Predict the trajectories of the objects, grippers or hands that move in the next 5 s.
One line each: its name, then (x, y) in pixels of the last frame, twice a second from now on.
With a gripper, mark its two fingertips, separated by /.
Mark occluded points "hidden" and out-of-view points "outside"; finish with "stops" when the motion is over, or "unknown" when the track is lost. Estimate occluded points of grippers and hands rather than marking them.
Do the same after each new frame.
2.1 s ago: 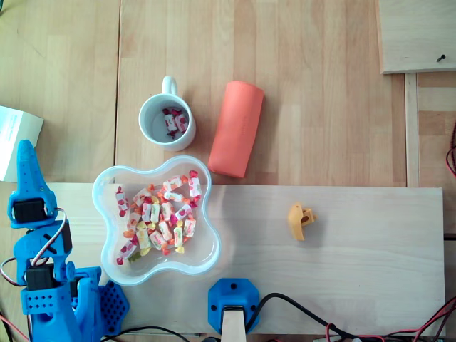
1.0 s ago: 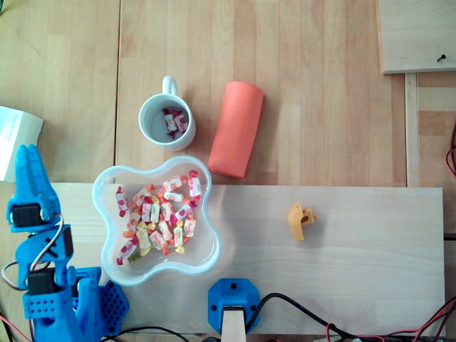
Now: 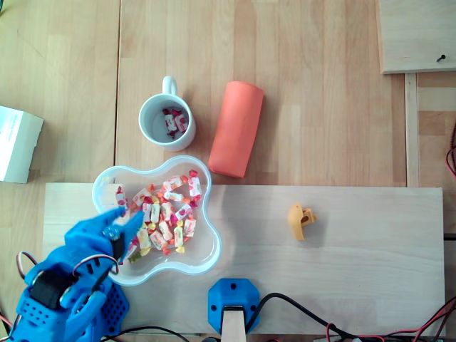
gripper: (126, 207)/(140, 210) (121, 249)/(133, 256) (126, 247)/(137, 254) (128, 246)/(140, 253) (128, 246)/(138, 254) (127, 249)/(136, 257) (122, 244)/(132, 252) (121, 241)/(131, 249) (123, 233)/(134, 241) (133, 237)/(143, 246) (150, 219)/(159, 228)

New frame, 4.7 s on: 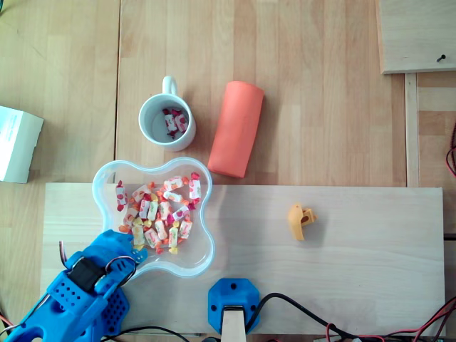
gripper: (135, 238)/(144, 248) (156, 213)/(165, 223) (159, 223)/(168, 233) (171, 211)/(180, 221) (175, 209)/(183, 218) (173, 212)/(181, 221) (173, 211)/(181, 221) (174, 210)/(182, 220) (174, 210)/(182, 220) (177, 207)/(185, 217) (178, 206)/(186, 216)

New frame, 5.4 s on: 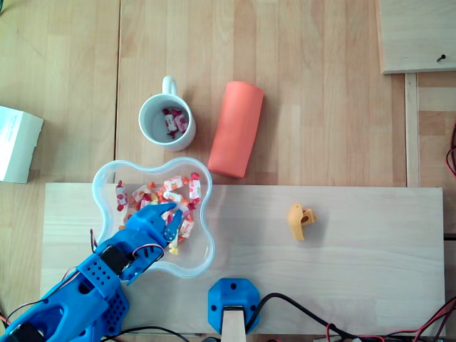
pink and white wrapped candy: (181, 212) (181, 212) (181, 213) (181, 213) (181, 213) (181, 213) (181, 213) (181, 212) (181, 210) (182, 206) (181, 189)
gripper: (178, 205)/(180, 208) (178, 206)/(179, 207) (179, 205)/(192, 219) (177, 208)/(191, 221) (177, 207)/(191, 221) (178, 206)/(192, 219) (178, 206)/(188, 215) (176, 209)/(184, 217) (176, 209)/(183, 216) (175, 209)/(180, 214) (183, 185)/(188, 189)

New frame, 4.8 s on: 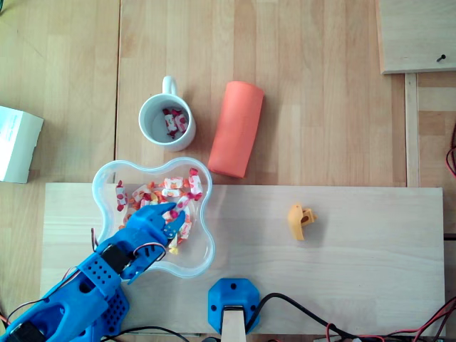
pink and white wrapped candy: (182, 203) (178, 168) (173, 134) (166, 120) (158, 112) (158, 112) (161, 127) stops
gripper: (179, 205)/(183, 209) (178, 157)/(183, 160) (166, 134)/(172, 136) (153, 112)/(160, 114) (151, 112)/(157, 114) (151, 112)/(159, 114) (151, 111)/(167, 116) (150, 113)/(150, 113) (143, 108)/(144, 108) (122, 146)/(122, 145) (30, 166)/(29, 166)

